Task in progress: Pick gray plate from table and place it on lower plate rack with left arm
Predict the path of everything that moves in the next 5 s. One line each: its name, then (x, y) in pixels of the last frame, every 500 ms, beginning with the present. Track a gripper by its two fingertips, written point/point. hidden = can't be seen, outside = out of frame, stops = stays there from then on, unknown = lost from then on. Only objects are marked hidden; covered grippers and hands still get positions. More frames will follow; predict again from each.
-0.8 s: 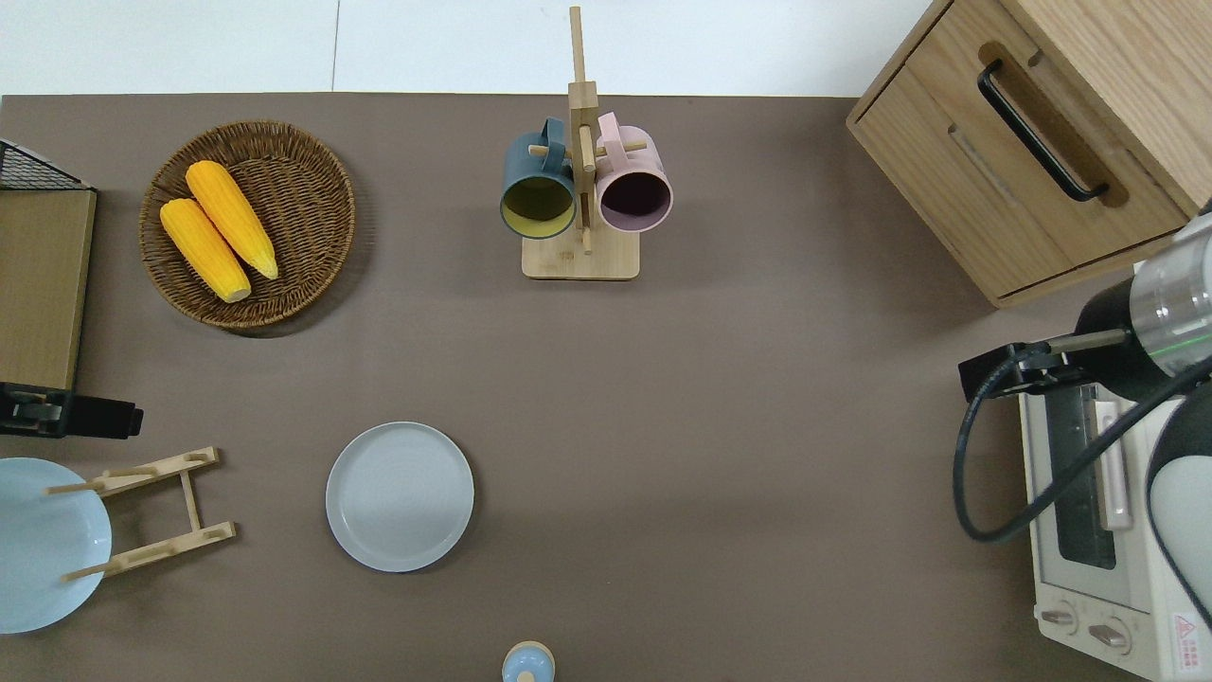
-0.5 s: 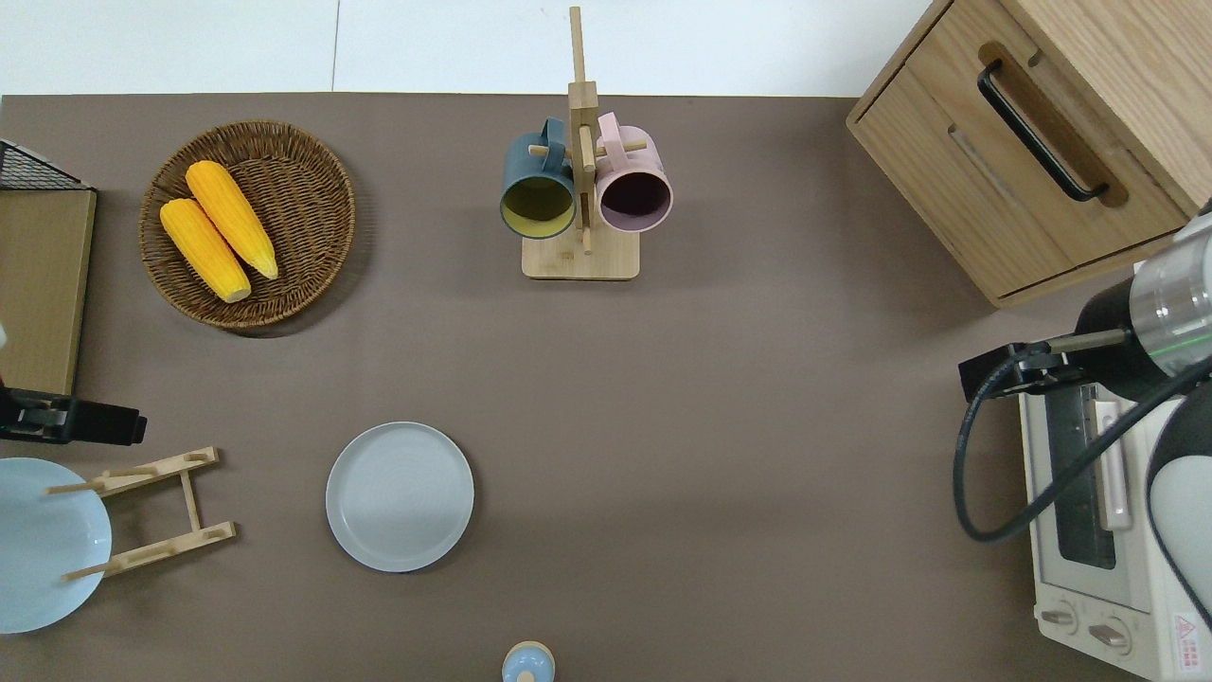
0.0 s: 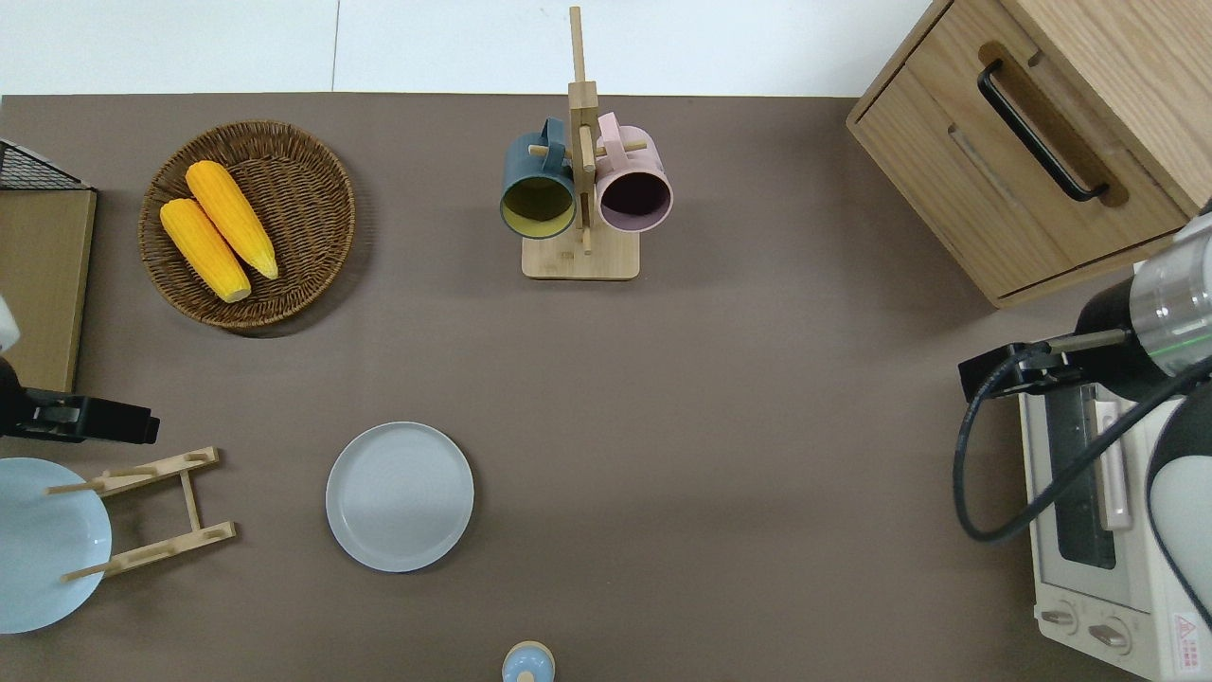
gray plate: (400, 496) (400, 496) (400, 496) (400, 496) (400, 496) (400, 496) (400, 495) (399, 490) (393, 474) (367, 463) (275, 477)
robot's left gripper: (152, 432)/(53, 424) (220, 413)/(133, 412) (287, 433)/(208, 435) (331, 480)/(259, 485) (347, 490)/(278, 498) (359, 486)/(293, 494) (350, 489)/(318, 492) (338, 489)/(333, 490) (321, 477)/(319, 477) (292, 464)/(290, 465) (196, 462)/(193, 462)

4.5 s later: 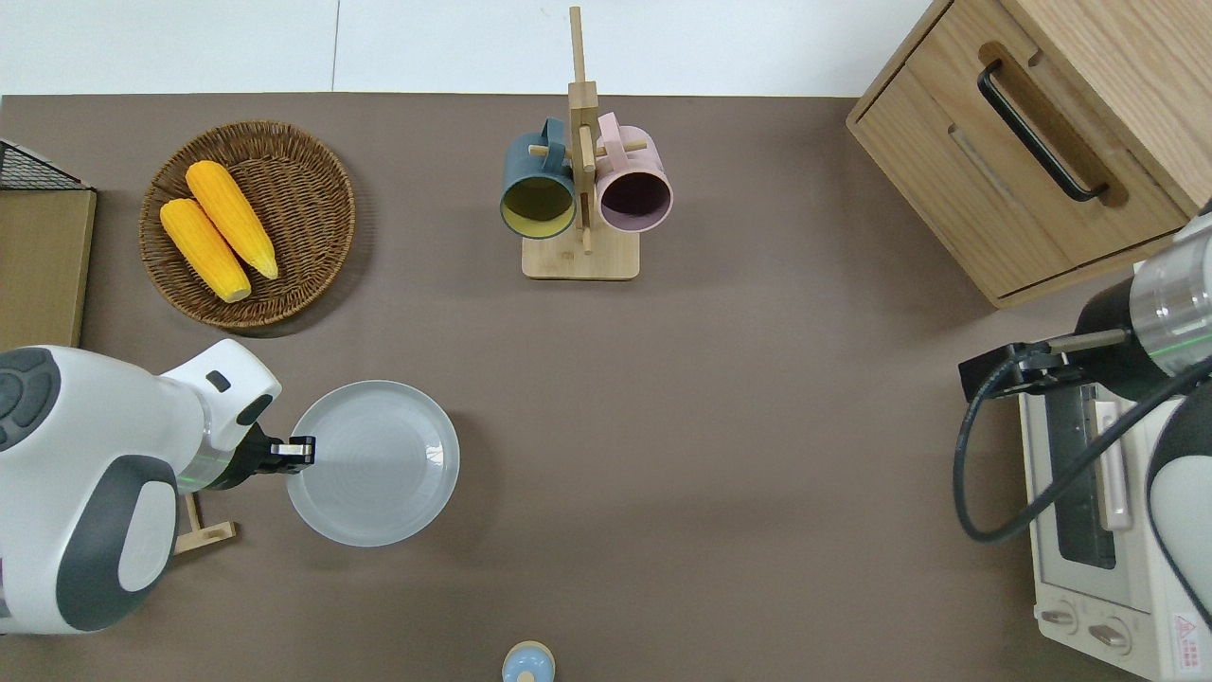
gray plate: (373, 462) (281, 476) (190, 491) (101, 504) (82, 499) (113, 499) (141, 499) (140, 500) (137, 507) stops
robot's left gripper: (295, 465)/(293, 465) (206, 462)/(204, 462) (74, 475)/(71, 475) outside outside (0, 495)/outside (42, 498)/(39, 498) (54, 497)/(49, 497) (72, 497)/(35, 497) (101, 500)/(37, 497) (125, 478)/(58, 472)

